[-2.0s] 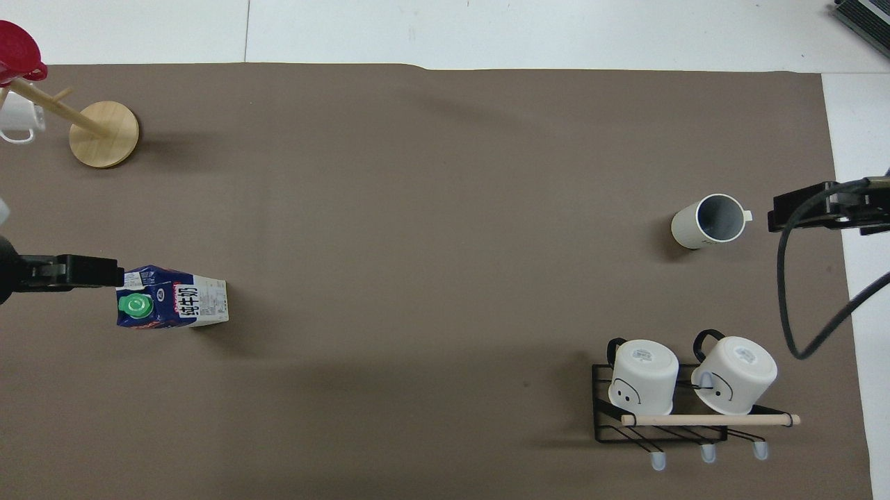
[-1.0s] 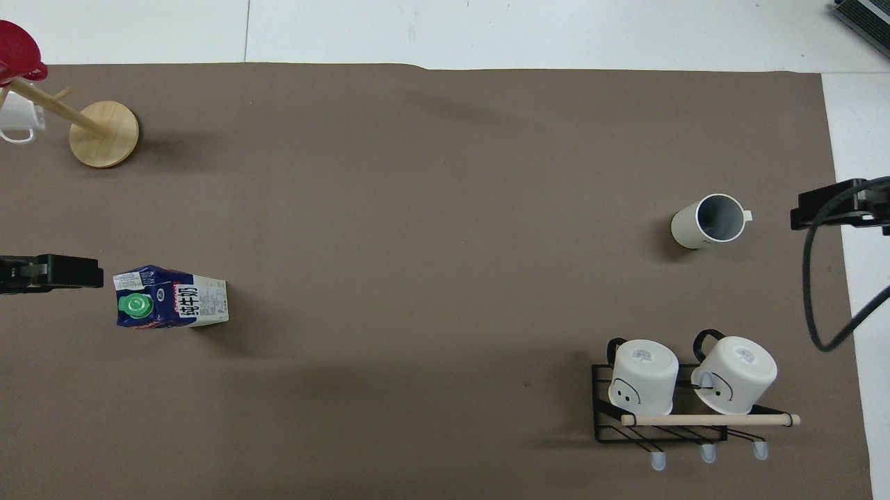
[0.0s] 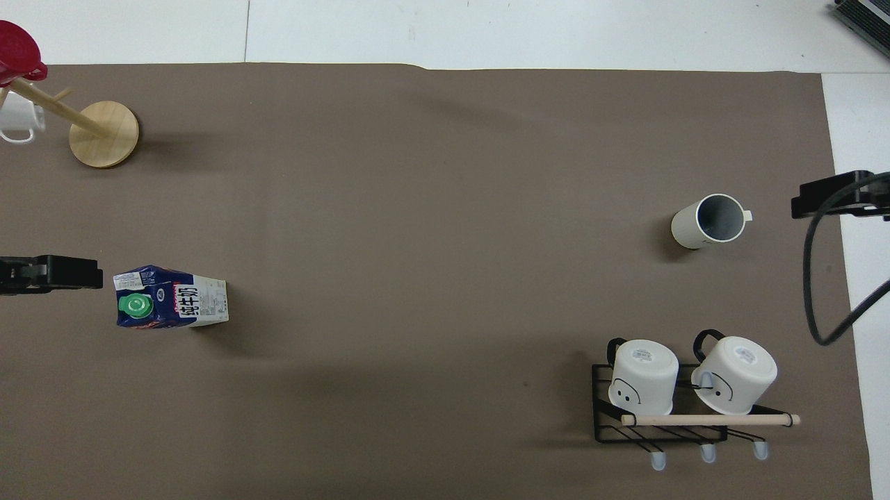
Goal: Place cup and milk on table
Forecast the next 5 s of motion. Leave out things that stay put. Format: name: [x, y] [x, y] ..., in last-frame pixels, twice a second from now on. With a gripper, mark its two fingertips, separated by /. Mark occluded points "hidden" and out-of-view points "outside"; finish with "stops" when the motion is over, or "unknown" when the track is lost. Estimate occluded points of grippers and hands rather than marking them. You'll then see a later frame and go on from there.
robot's right gripper: [888, 209]/[801, 207] [885, 207]/[798, 205] [882, 202]/[796, 201] [825, 191]/[751, 195] [768, 197]/[709, 201] [733, 208]/[682, 211] [705, 219]/[670, 221] [688, 221]/[686, 221] [689, 199]/[686, 199] [580, 198]/[577, 198] [472, 222]/[469, 221]

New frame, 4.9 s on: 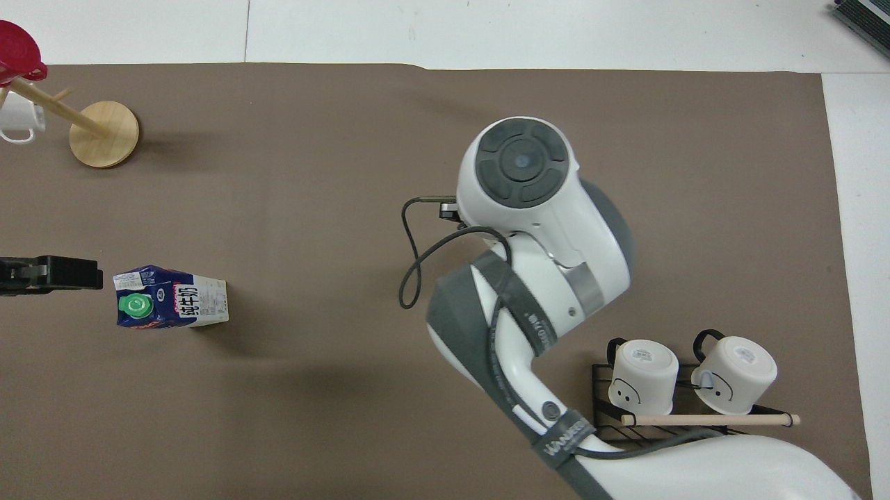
blue milk carton with green cap: [171, 297] [171, 297] [171, 297] [171, 297] [171, 297] [171, 297] [171, 297] [164, 295] [180, 289] [223, 279] [283, 274]
robot's left gripper: [93, 276]/[12, 284] [93, 276]/[12, 283] [93, 276]/[12, 283] [94, 276]/[13, 283] [107, 278]/[30, 285] [152, 281]/[87, 283] [159, 284]/[96, 283] [151, 284]/[115, 283] [148, 283]/[119, 283] [188, 262]/[160, 264] [269, 260]/[242, 263]
robot's right gripper: [487, 218]/[484, 218] [411, 253]/[409, 253] [400, 261]/[398, 261] [414, 267]/[389, 263] [487, 237]/[426, 225] [672, 227]/[600, 213] [808, 234]/[722, 221] [837, 236]/[748, 225] [842, 228]/[755, 219] stops

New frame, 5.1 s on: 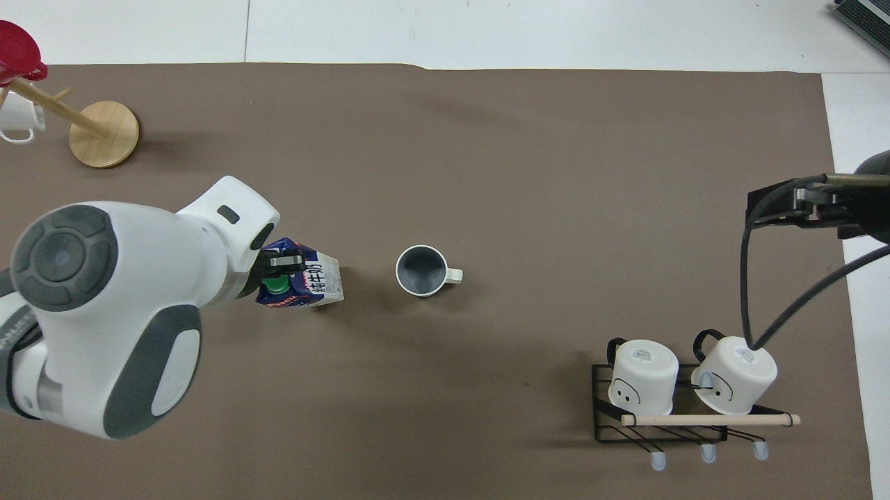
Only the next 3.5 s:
blue milk carton with green cap: [299, 274] [330, 276] [331, 275] [339, 278] stops
robot's left gripper: [287, 261]/[261, 264] [324, 264]/[298, 267] [325, 263]/[299, 265] [341, 261]/[313, 264] [353, 259]/[294, 265] [280, 256]/[209, 259] [149, 276]/[69, 276] [124, 282]/[42, 281]

